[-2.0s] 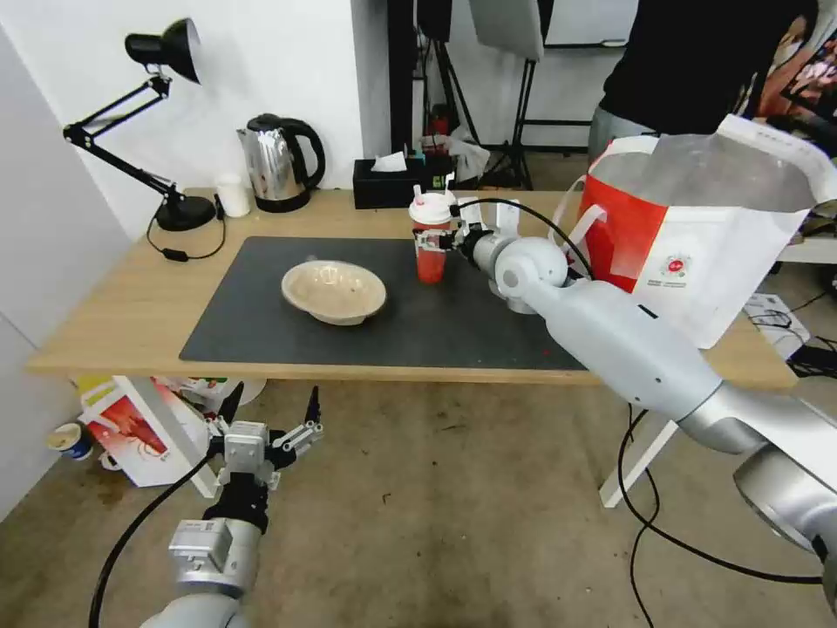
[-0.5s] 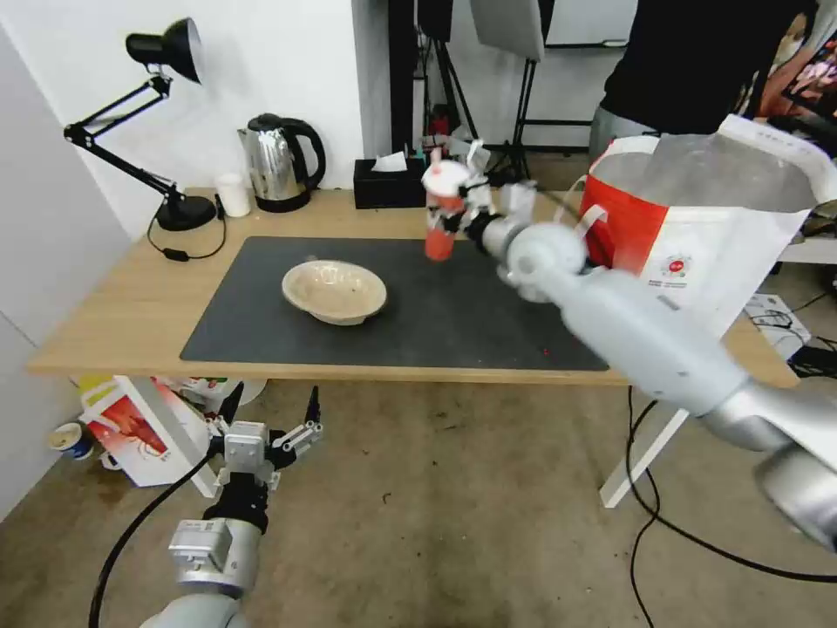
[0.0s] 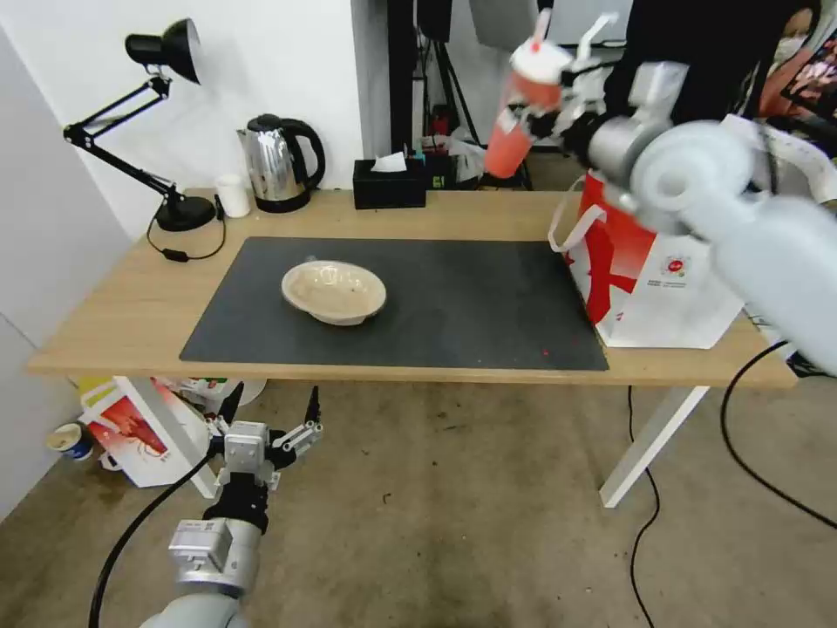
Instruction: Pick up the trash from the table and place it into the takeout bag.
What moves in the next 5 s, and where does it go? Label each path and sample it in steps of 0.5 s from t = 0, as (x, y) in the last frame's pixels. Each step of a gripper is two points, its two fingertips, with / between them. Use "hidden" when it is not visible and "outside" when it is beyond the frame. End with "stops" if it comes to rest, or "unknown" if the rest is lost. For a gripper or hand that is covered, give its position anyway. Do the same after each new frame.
red drink cup with white lid and straw: (524, 106) (617, 68) (687, 86) (713, 113) (704, 143) (691, 173) hidden hidden hidden hidden hidden
robot's right gripper: (513, 107)/(510, 107) (614, 70)/(610, 70) (680, 85)/(676, 85) (703, 103)/(698, 103) (702, 137)/(698, 137) (702, 161)/(685, 160) (721, 165)/(666, 163) (734, 161)/(668, 159) (742, 130)/(673, 127) (699, 42)/(624, 45) (674, 86)/(591, 86)

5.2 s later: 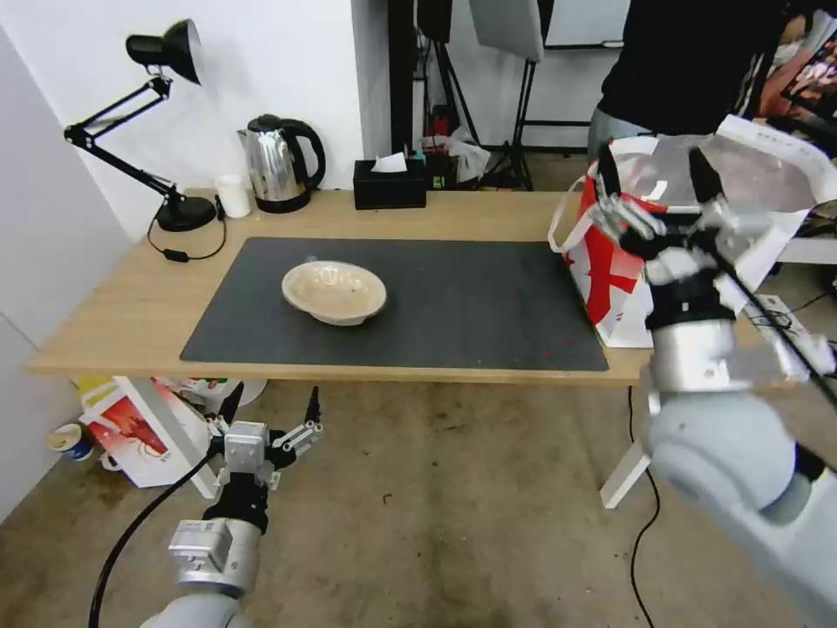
robot's right gripper: (674, 110)/(591, 109) (723, 236)/(635, 222) (718, 282)/(628, 270) (684, 327)/(597, 319) (664, 358)/(582, 351) (653, 378)/(574, 372) (649, 382)/(571, 376) (640, 390)/(565, 385) (635, 396)/(560, 393) stops

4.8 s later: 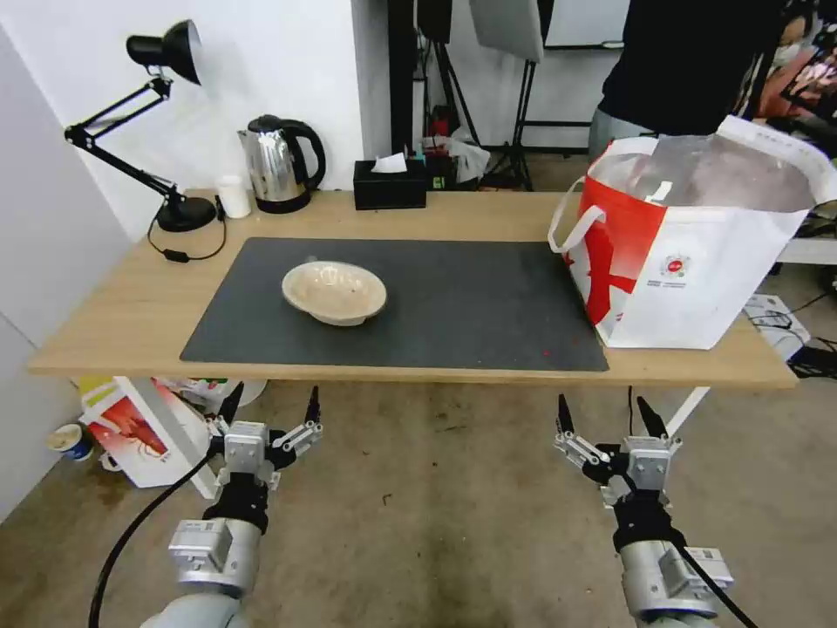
robot's left gripper: (245, 386)/(315, 390) (245, 386)/(315, 390) (245, 386)/(315, 390) (245, 386)/(315, 390) (199, 323)/(290, 317) (194, 330)/(276, 316) (209, 347)/(280, 328) (223, 371)/(281, 345) (224, 366)/(275, 336) (227, 350)/(266, 315) (217, 308)/(242, 266)

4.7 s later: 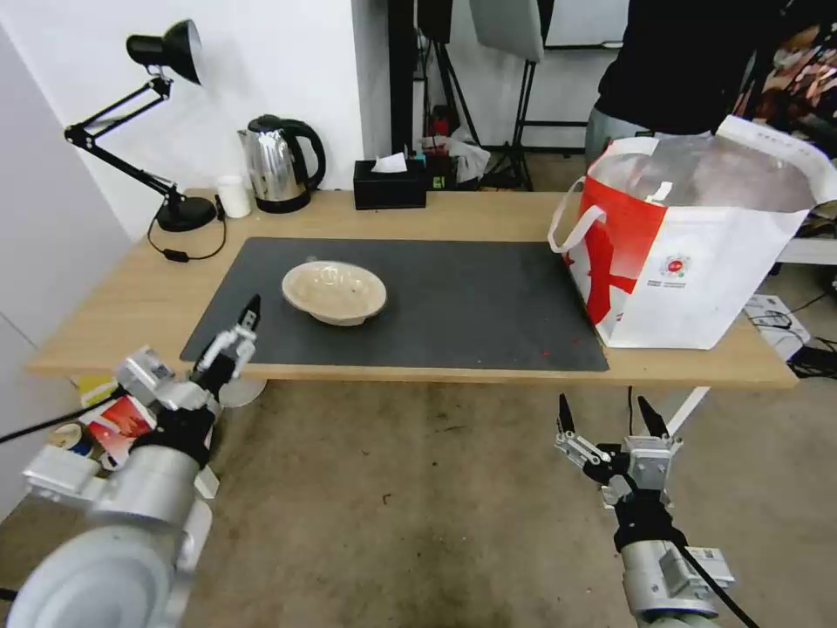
robot's left gripper: (226, 342)/(262, 306) (220, 297)/(241, 252) (237, 269)/(250, 218) (263, 277)/(282, 228) (283, 299)/(314, 257) (270, 324)/(307, 287) (261, 319)/(299, 282) (261, 310)/(298, 271) (264, 310)/(299, 271) (258, 306)/(292, 267) (268, 303)/(301, 264)

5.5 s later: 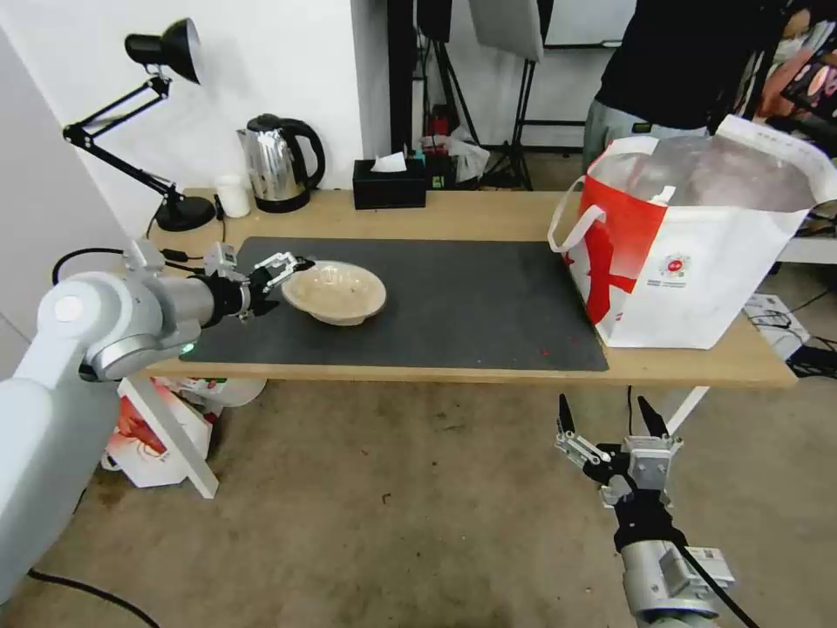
robot's left gripper: (280, 304)/(313, 266) (276, 304)/(309, 266) (275, 301)/(307, 263) (286, 305)/(318, 269) (289, 307)/(322, 271) (291, 310)/(323, 274) (293, 318)/(326, 282) (297, 317)/(329, 280) (312, 313)/(343, 277) (315, 310)/(341, 280) (321, 300)/(329, 291)

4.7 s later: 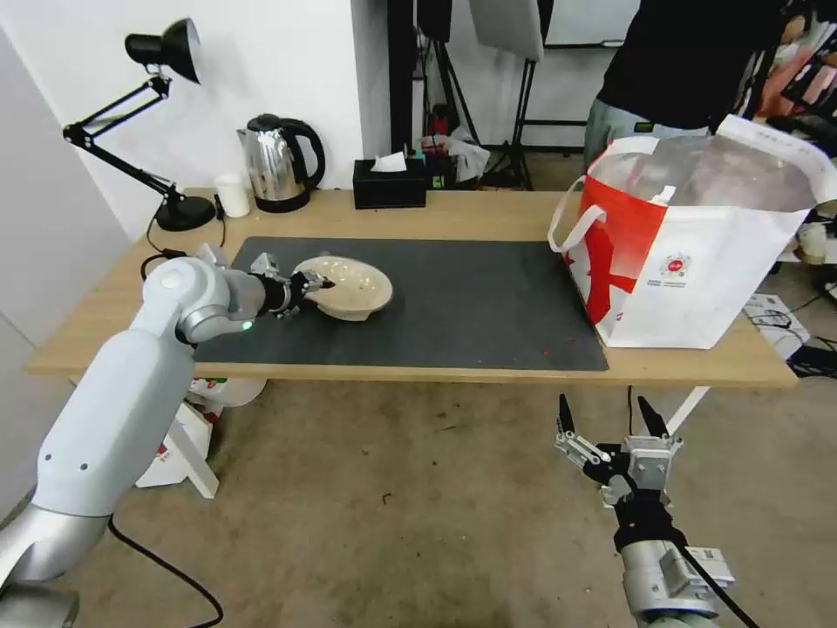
beige paper bowl: (343, 288) (351, 289) (346, 259) (347, 122) (457, 59) (592, 20) (660, 18) (657, 77) (640, 131) (638, 149) (639, 173)
robot's left gripper: (318, 305)/(337, 284) (325, 296)/(326, 294) (316, 280)/(317, 280) (313, 118)/(313, 117) (423, 18)/(424, 18) (554, 5)/(554, 5) (610, 11)/(610, 10) (618, 69)/(618, 69) (603, 130)/(603, 130) (601, 147)/(601, 147) (613, 144)/(627, 143)

